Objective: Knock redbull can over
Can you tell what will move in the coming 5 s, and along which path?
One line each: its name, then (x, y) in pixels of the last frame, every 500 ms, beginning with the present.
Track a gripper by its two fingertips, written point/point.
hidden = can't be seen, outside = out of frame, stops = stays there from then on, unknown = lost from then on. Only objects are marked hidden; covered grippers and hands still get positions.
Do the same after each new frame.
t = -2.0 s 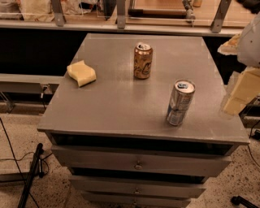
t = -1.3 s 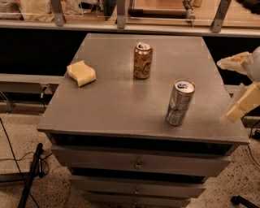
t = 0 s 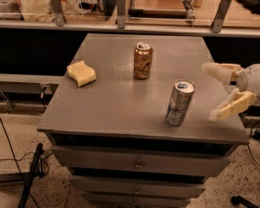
silver and blue Red Bull can: (180, 103) (180, 103) (180, 103) (180, 103) (180, 103) (180, 103) (179, 103) (173, 99) (159, 88) (142, 86) (123, 90)
white gripper with yellow fingers: (203, 67)/(210, 117) (197, 68)/(200, 118) (192, 69)/(189, 119) (187, 72)/(182, 121) (184, 78)/(177, 124) (182, 82)/(175, 123) (177, 88)/(171, 113) (168, 88)/(164, 102) (150, 77)/(149, 92) (132, 78)/(132, 92) (116, 86)/(115, 100)

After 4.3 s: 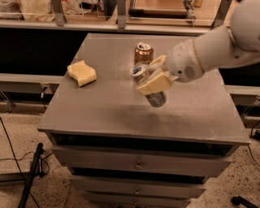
silver and blue Red Bull can: (148, 85) (129, 88) (111, 95) (110, 96) (109, 96) (111, 103) (115, 110) (118, 118) (119, 119) stops
white gripper with yellow fingers: (139, 76)/(138, 90) (121, 83)/(120, 97) (106, 91)/(104, 106) (106, 92)/(106, 108) (104, 93)/(106, 109) (102, 90)/(110, 115) (97, 73)/(116, 124) (97, 72)/(116, 124) (98, 72)/(119, 126) (97, 76)/(121, 127) (99, 74)/(125, 125)

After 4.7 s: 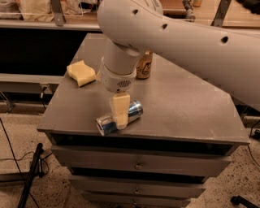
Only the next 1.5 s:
white gripper with yellow fingers: (97, 77)/(121, 127) (100, 72)/(127, 123) (104, 67)/(133, 119) (107, 64)/(137, 117)

